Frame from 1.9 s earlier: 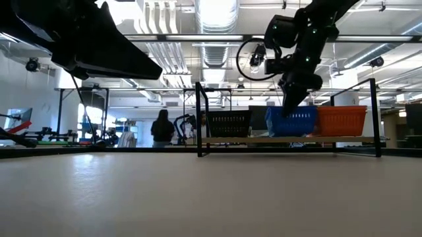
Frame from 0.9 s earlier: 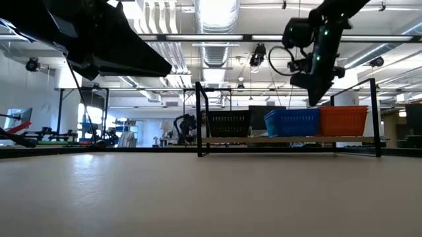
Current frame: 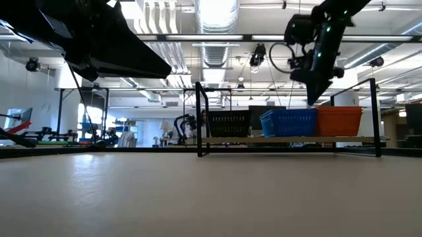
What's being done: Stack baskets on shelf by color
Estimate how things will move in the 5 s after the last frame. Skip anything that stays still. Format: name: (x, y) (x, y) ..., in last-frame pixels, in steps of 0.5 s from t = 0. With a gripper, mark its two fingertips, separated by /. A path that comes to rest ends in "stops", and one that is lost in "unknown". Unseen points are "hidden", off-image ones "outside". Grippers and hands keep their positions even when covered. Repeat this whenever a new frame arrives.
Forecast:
black plastic basket: (229, 124) (229, 124) (229, 124) (235, 124) (236, 124) (240, 124) (243, 124) stops
robot's left gripper: (166, 73)/(168, 71) (224, 44)/(225, 42) (250, 100)/(250, 100) (254, 111)/(254, 111) (246, 95)/(246, 95) (249, 123)/(249, 123) (252, 92)/(252, 92) (248, 34)/(248, 34) (211, 58)/(211, 58) (209, 64)/(209, 64) (209, 65)/(209, 65)
robot's right gripper: (310, 113)/(310, 113) (302, 83)/(302, 83) (333, 83)/(333, 83) (323, 90)/(323, 90) (342, 94)/(342, 94) (342, 98)/(342, 98) (342, 91)/(342, 91) outside outside outside outside

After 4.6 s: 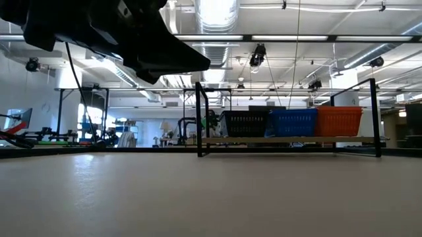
black plastic basket: hidden hidden hidden (277, 63) (245, 81) (243, 99) (245, 108) (244, 107) (244, 107) (242, 119) (242, 122)
robot's left gripper: (209, 64)/(209, 64) (209, 65)/(209, 65) (202, 64)/(202, 64) (166, 44)/(166, 44) (161, 73)/(161, 73) (160, 80)/(160, 80) stops
robot's right gripper: outside outside outside (293, 75)/(293, 75) (241, 82)/(241, 82) (238, 98)/(238, 98) (241, 104)/(240, 103) (242, 104)/(242, 103) (245, 101)/(245, 101) (245, 103)/(245, 100) (242, 113)/(242, 112)

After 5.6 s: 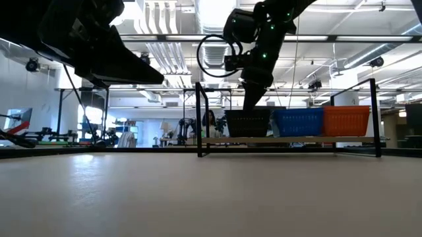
robot's left gripper: (162, 78)/(162, 78) (162, 77)/(162, 77) (162, 77)/(162, 77) (163, 76)/(163, 76) (162, 76)/(162, 76) (162, 75)/(162, 75) (105, 42)/(105, 42) outside outside outside (38, 87)/(38, 87)
robot's right gripper: (243, 119)/(243, 119) (242, 112)/(243, 111) (297, 88)/(300, 87) (320, 119)/(320, 119) (310, 120)/(310, 120) (297, 92)/(297, 92) (284, 58)/(284, 58) (311, 78)/(311, 78) (313, 77)/(313, 77) (322, 68)/(322, 68) outside

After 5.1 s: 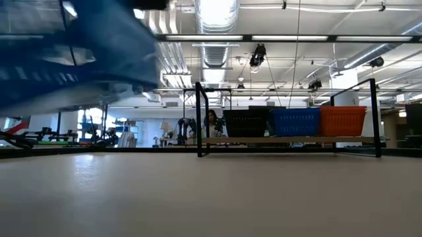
blue plastic basket: (69, 56) (264, 130) (288, 145) (285, 143) (280, 144) (286, 132) (356, 79) (332, 48) (299, 89) (294, 112) (292, 117)
robot's left gripper: (112, 82)/(112, 82) (238, 124)/(238, 124) (268, 124)/(269, 123) (198, 58)/(199, 53) (150, 67)/(145, 53) (165, 85)/(160, 72) (224, 74)/(219, 57) (263, 87)/(266, 75) (263, 91)/(266, 79) stops
robot's right gripper: outside outside (354, 71)/(340, 79) (288, 107)/(284, 104) (276, 138)/(273, 135) (287, 140)/(286, 140) (385, 85)/(385, 85) (349, 59)/(349, 59) (295, 92)/(295, 92) (299, 113)/(299, 112) (286, 92)/(289, 92)

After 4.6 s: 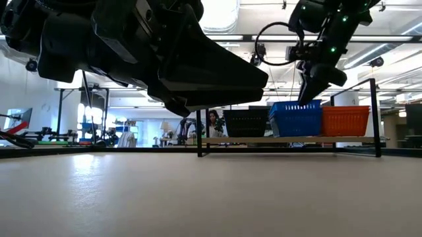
blue plastic basket: (296, 122) (292, 122) (289, 122) stops
red plastic basket stack: (343, 121) (341, 121) (340, 121) (339, 121) (339, 121) (338, 121) (336, 121) stops
blue plastic basket: (295, 115) (291, 117) (288, 119) stops
robot's left gripper: (259, 95)/(262, 83) (262, 91)/(265, 79) (262, 90)/(265, 77) (261, 88)/(263, 75) (261, 89)/(263, 75) (261, 89)/(263, 76) (261, 88)/(263, 75) (201, 44)/(199, 31) (157, 47)/(154, 37) (121, 58)/(121, 58) (107, 62)/(107, 61)
robot's right gripper: (299, 113)/(299, 112) (281, 93)/(285, 93) (275, 127)/(275, 127) (265, 112)/(266, 112) (319, 110)/(319, 110) (315, 126)/(315, 126) (303, 107)/(303, 107) (312, 77)/(312, 77) (355, 32)/(355, 32) (354, 61)/(354, 61) (362, 50)/(362, 50)

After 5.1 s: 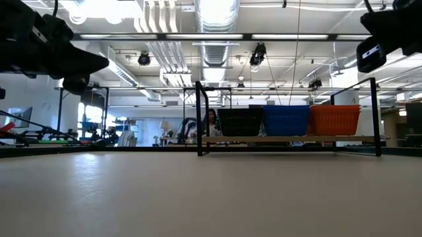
robot's right gripper: (365, 48)/(365, 48) (346, 73)/(346, 73) (336, 82)/(336, 82) (330, 87)/(330, 87) stops

